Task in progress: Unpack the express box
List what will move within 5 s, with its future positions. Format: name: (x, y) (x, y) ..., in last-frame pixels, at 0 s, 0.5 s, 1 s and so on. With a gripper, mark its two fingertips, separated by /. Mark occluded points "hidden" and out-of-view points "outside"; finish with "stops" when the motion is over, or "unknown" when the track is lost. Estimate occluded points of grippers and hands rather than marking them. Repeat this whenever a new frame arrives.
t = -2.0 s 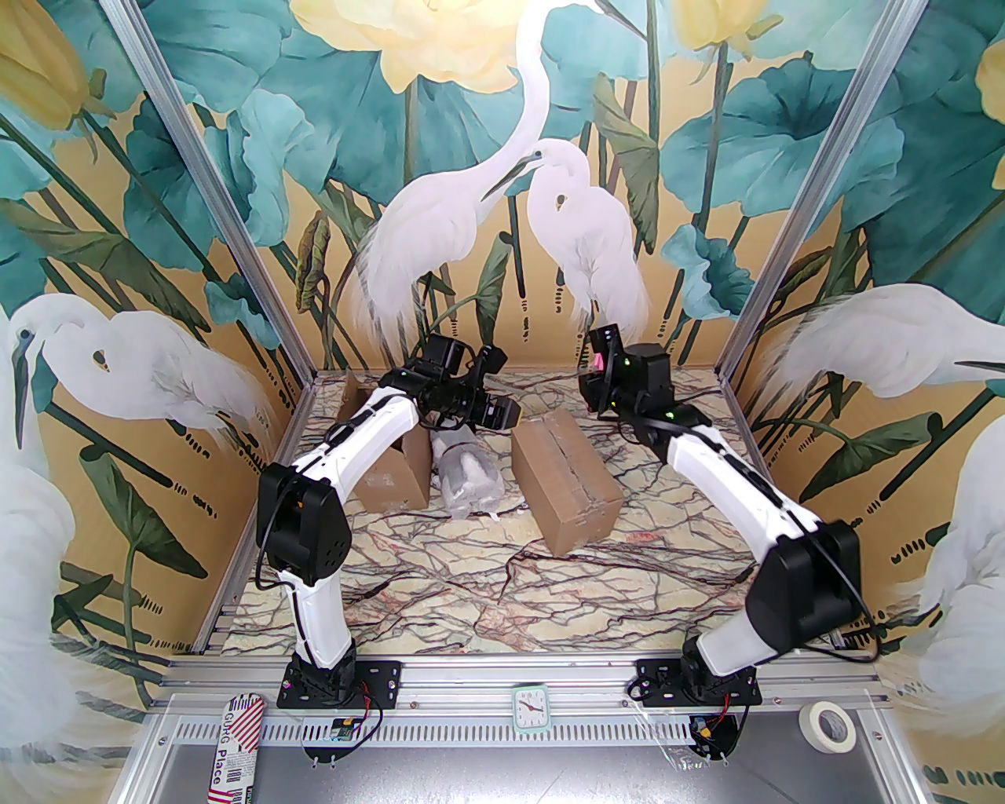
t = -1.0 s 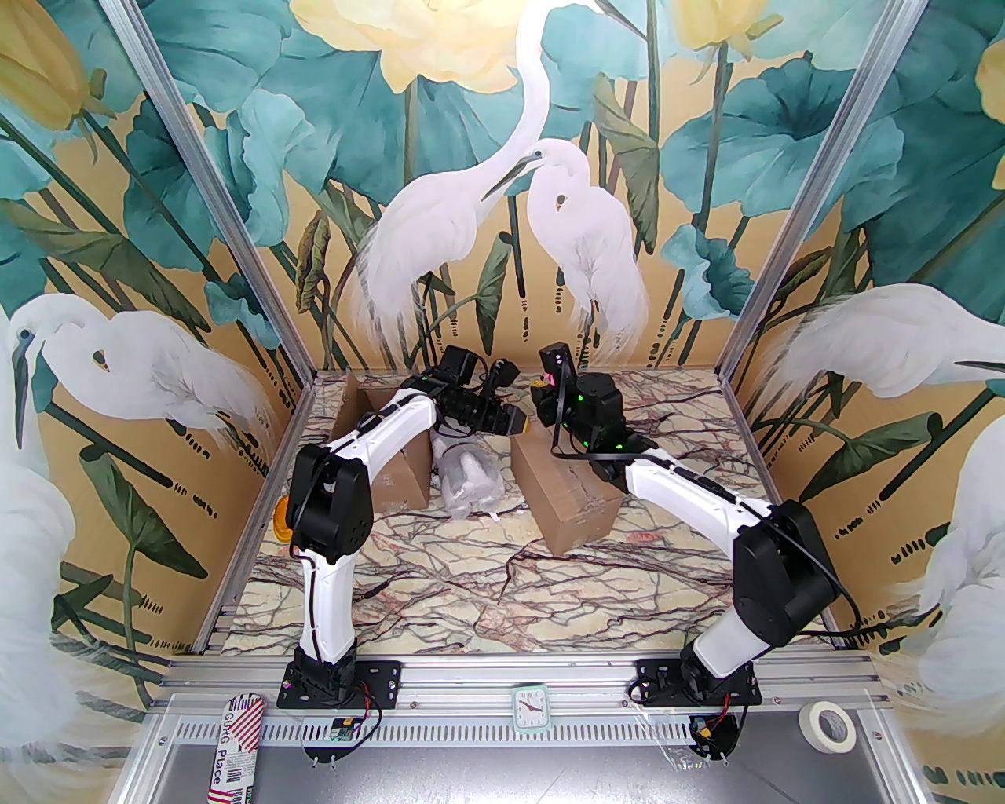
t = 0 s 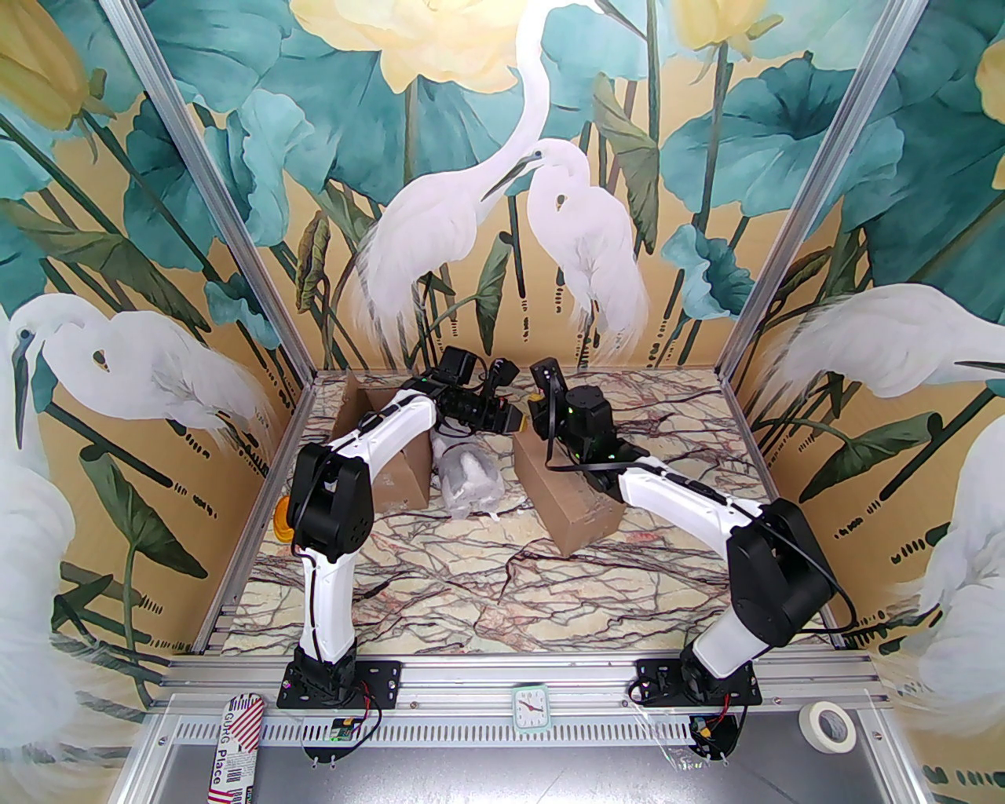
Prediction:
taped brown cardboard box: (568, 481) (572, 485) (575, 493) (575, 495) (576, 495) (578, 498) (578, 501) stops
pink utility knife: (540, 405) (546, 413) (548, 422) (547, 425) (546, 427) (549, 434) (557, 443) (568, 452) (579, 457) (588, 461) (590, 460)
left gripper: (525, 429)/(525, 421) (526, 429)/(526, 421) (519, 443)/(521, 435) (527, 442)/(529, 434) (533, 448)/(535, 440) (534, 449)/(536, 441) (536, 448)/(537, 440) (538, 448)/(539, 440) stops
right gripper: (529, 399)/(539, 396) (535, 407)/(545, 404) (535, 417)/(545, 413) (534, 421)/(544, 416) (534, 422)/(543, 417) (536, 429)/(546, 424) (542, 438)/(552, 433) (553, 446)/(563, 441) (563, 452)/(573, 447) (572, 457)/(582, 452) (575, 455)/(584, 451)

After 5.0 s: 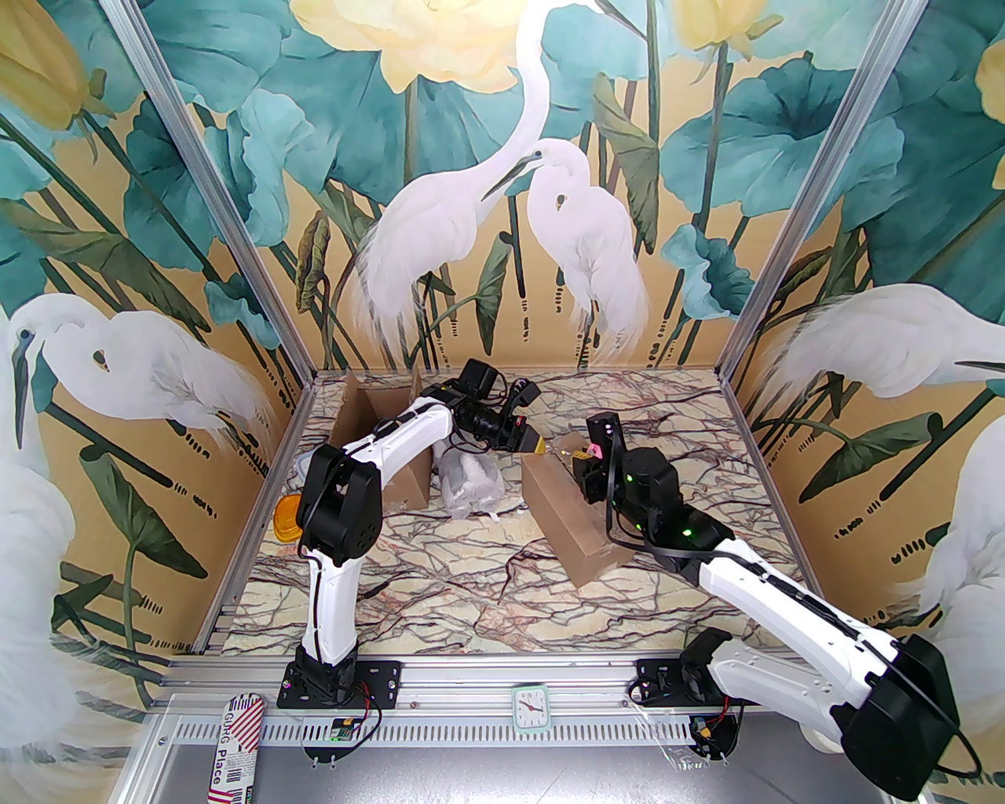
pink utility knife: (590, 460) (594, 462) (600, 465) (605, 462) (621, 463) (619, 464) (604, 466) (589, 468) (584, 466) (603, 474) (596, 469)
right gripper: (575, 455)/(584, 451) (576, 457)/(586, 452) (583, 460)/(592, 455) (587, 456)/(596, 451) (601, 451)/(610, 445) (600, 452)/(610, 446) (587, 456)/(597, 451) (575, 460)/(584, 455) (572, 460)/(581, 455) (587, 468)/(597, 463) (581, 462)/(591, 458)

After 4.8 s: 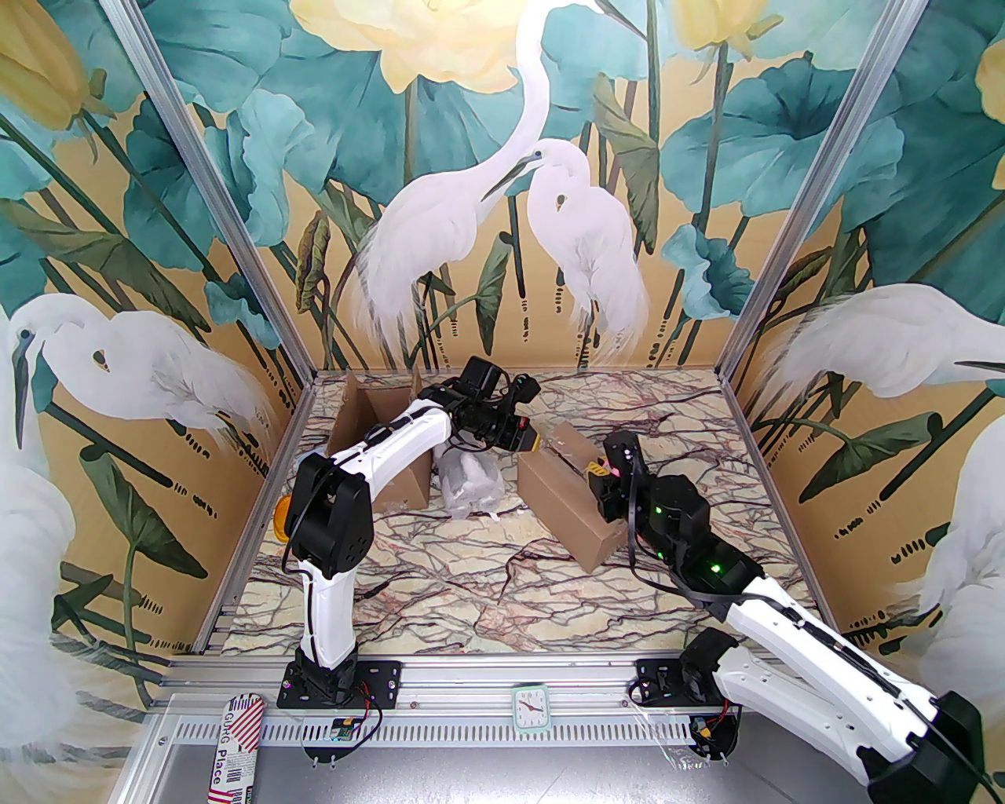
pink utility knife: (605, 474) (584, 462) (587, 463) (594, 471) (597, 476) (605, 481) (612, 486) (614, 490) (617, 491) (627, 493) (639, 496)
left gripper: (537, 448)/(539, 440) (540, 452)/(542, 444) (540, 452)/(542, 444) (540, 452)/(542, 444) (540, 452)/(542, 444) (541, 453)/(543, 445) (541, 454)/(542, 447) (532, 452)/(533, 444) (521, 447)/(521, 439) stops
right gripper: (589, 468)/(598, 463) (570, 454)/(579, 449) (573, 455)/(583, 451) (578, 465)/(587, 460) (581, 468)/(591, 463) (587, 473)/(597, 469) (593, 479)/(603, 474) (595, 482)/(605, 477) (598, 485)/(607, 478) (606, 484)/(615, 478) (616, 485)/(625, 479)

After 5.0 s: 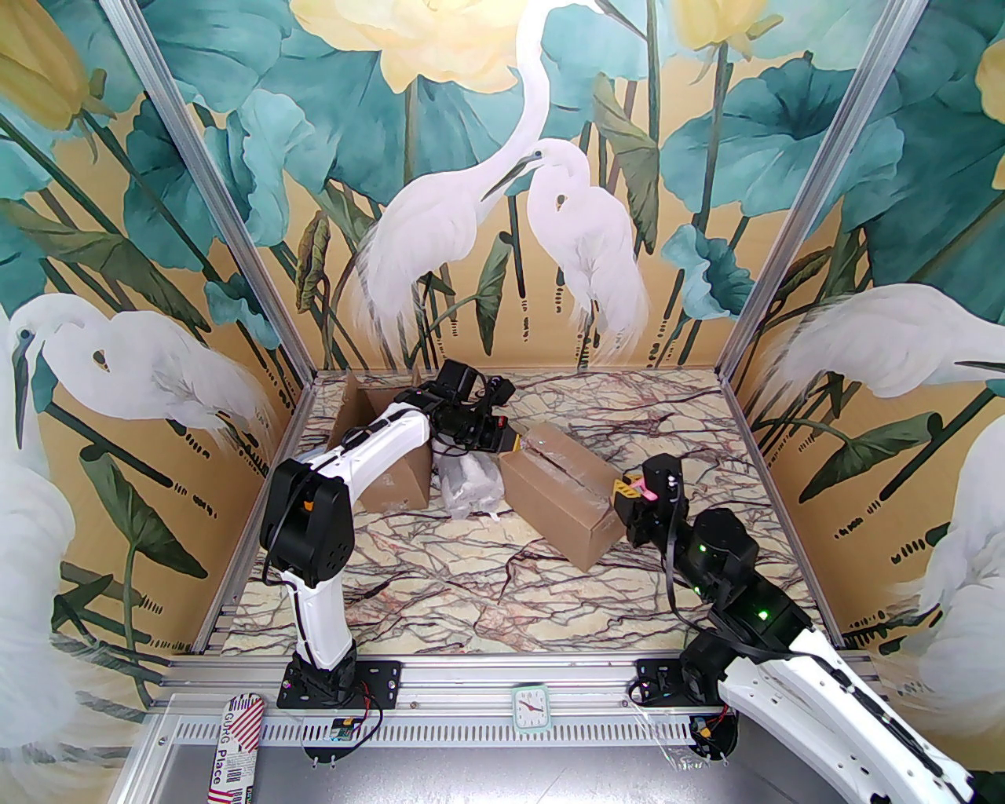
pink utility knife: (639, 496) (662, 478) (676, 468) (676, 469) (681, 470) (686, 474) (685, 474) (685, 473) (684, 475) (681, 481) (676, 484)
left gripper: (518, 448)/(518, 440) (509, 446)/(509, 437) (511, 446)/(510, 436) (525, 451)/(517, 433) (546, 479)/(526, 432) (573, 520)/(567, 448) (590, 534)/(597, 462) (594, 536)/(601, 465) (600, 535)/(605, 465) (609, 529)/(609, 460) (608, 523)/(606, 456)
right gripper: (616, 485)/(625, 479) (643, 464)/(652, 458) (661, 456)/(670, 452) (662, 462)/(671, 459) (665, 466)/(670, 461) (669, 471)/(667, 462) (667, 471)/(666, 462) (667, 470)/(666, 461) (666, 471)/(665, 462) (664, 476)/(663, 466) (660, 477)/(660, 468)

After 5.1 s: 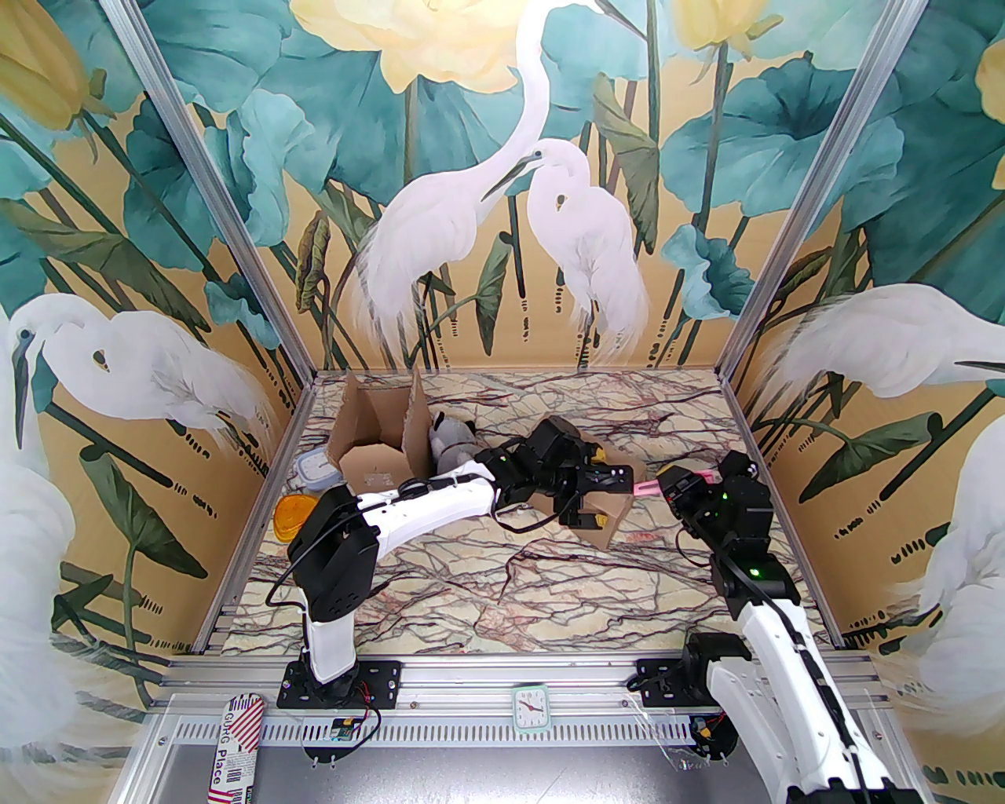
taped brown cardboard box: (578, 484) (572, 479) (561, 470) (557, 469) (554, 468) (554, 468) (563, 468) (573, 464) (576, 462) (579, 459) (587, 466)
pink utility knife: (675, 484) (671, 481) (661, 463) (674, 471) (688, 479) (647, 505) (638, 492) (650, 461) (658, 469) (641, 446) (625, 421)
left gripper: (606, 521)/(605, 455) (614, 518)/(609, 452) (617, 496)/(600, 433) (601, 477)/(582, 423) (586, 459)/(564, 413) (532, 447)/(520, 427) (543, 464)/(535, 449) (558, 477)/(554, 465) (544, 438)/(541, 429) (567, 469)/(566, 459) (606, 514)/(608, 504)
right gripper: (659, 477)/(659, 468) (658, 473)/(659, 463) (650, 462)/(650, 452) (663, 470)/(664, 462) (675, 479)/(678, 471) (638, 499)/(647, 497) (631, 486)/(641, 486) (643, 454)/(652, 455) (649, 461)/(658, 462) (633, 438)/(643, 440) (616, 415)/(625, 415)

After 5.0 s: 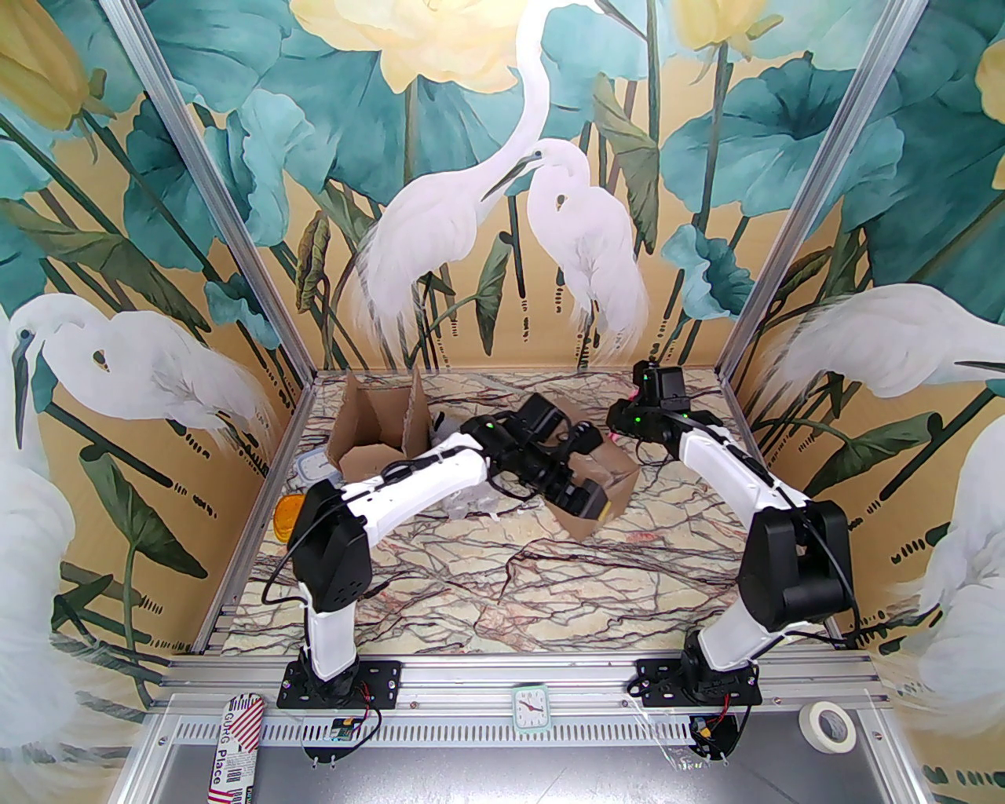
taped brown cardboard box: (587, 466) (605, 468) (609, 470) (612, 470) (612, 470) (612, 470) (607, 470) (601, 472) (597, 473) (597, 469) (600, 465)
pink utility knife: (625, 421) (655, 391) (686, 416) (705, 441) (719, 450) (719, 447) (708, 450) (701, 452) (697, 453) (697, 454) (696, 465)
left gripper: (606, 514)/(608, 504) (619, 542)/(623, 531) (595, 517)/(594, 454) (618, 522)/(624, 456) (631, 517)/(641, 451) (633, 518)/(641, 452) (642, 511)/(646, 443) (642, 508)/(647, 441) (640, 508)/(645, 443) (639, 510)/(640, 446) (639, 507)/(636, 444)
right gripper: (616, 415)/(625, 415) (644, 393)/(647, 385) (674, 418)/(674, 408) (692, 441)/(692, 432) (706, 450)/(706, 440) (708, 445)/(708, 436) (698, 447)/(698, 437) (689, 448)/(690, 439) (685, 449)/(687, 439) (686, 450)/(687, 440) (683, 462)/(685, 452)

